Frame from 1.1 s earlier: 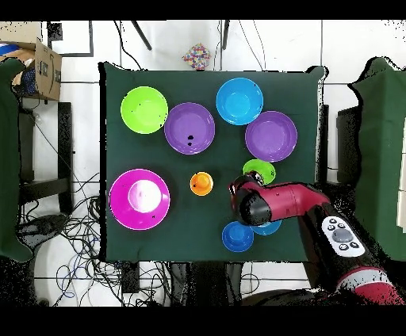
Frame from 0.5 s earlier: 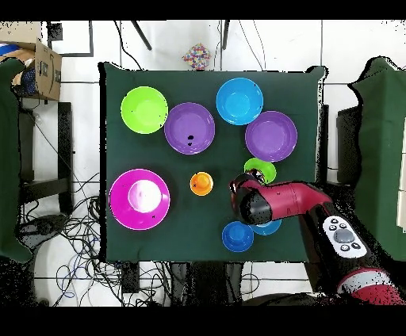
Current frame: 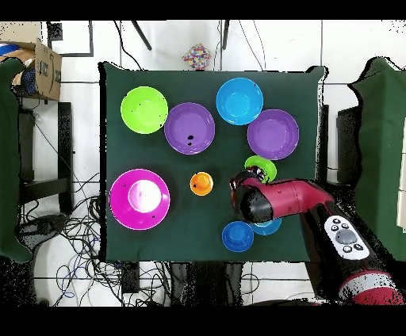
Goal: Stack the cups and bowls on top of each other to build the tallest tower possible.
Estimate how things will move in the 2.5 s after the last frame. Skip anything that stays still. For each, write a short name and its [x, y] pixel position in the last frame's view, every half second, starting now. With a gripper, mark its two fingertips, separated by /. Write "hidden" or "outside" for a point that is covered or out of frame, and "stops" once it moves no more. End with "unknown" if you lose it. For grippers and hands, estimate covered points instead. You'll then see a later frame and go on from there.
small green cup: [261, 170] [266, 160] [269, 156] [261, 154] [252, 150] [242, 154]
gripper: [245, 169]/[245, 169] [250, 160]/[250, 160] [253, 156]/[253, 156] [243, 154]/[243, 154] [234, 149]/[234, 149] [226, 153]/[226, 153]

